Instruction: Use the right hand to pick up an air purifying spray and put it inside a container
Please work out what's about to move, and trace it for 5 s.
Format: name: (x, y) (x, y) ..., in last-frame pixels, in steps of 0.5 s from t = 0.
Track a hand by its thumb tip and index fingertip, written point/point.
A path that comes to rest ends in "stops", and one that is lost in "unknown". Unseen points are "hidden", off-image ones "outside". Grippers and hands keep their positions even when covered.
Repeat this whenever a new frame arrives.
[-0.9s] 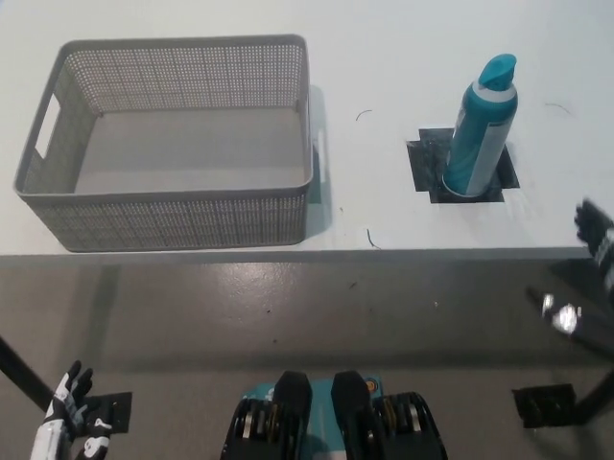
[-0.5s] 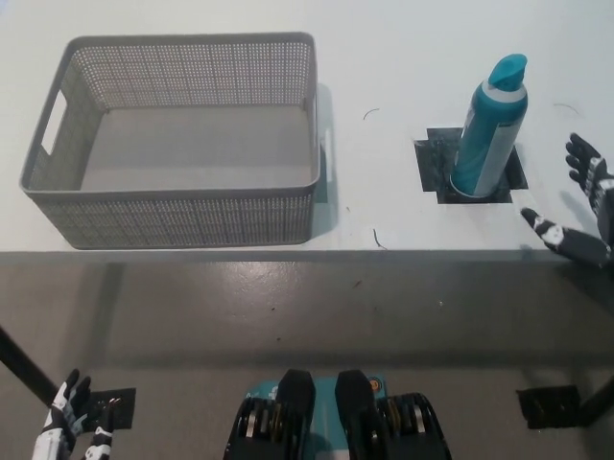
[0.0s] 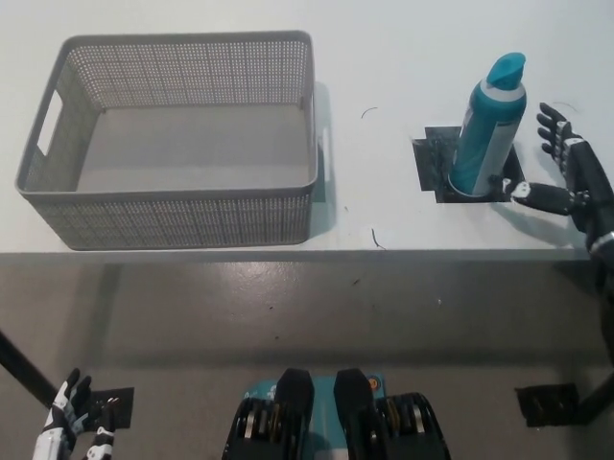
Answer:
teal spray can: (488, 128) (488, 128) (490, 119) (481, 39) (346, 6) (273, 82) (277, 118) (277, 126) (240, 131) stops
left robot hand: (108, 404)/(76, 370) (106, 404)/(73, 369) (108, 419)/(82, 364) (110, 415)/(83, 359) (128, 392)/(104, 347) (143, 392)/(126, 344) (144, 395)/(129, 346) (133, 399)/(127, 349) (138, 402)/(129, 353) (141, 405)/(133, 356) (141, 405)/(131, 359)
right robot hand: (492, 179)/(542, 104) (465, 173)/(518, 125) (459, 151)/(507, 122) (443, 51)/(502, 36) (302, 9)/(365, 4) (244, 117)/(290, 63) (253, 155)/(286, 80) (249, 163)/(284, 85) (219, 174)/(225, 71) (175, 133)/(182, 13) (282, 143)/(308, 4)

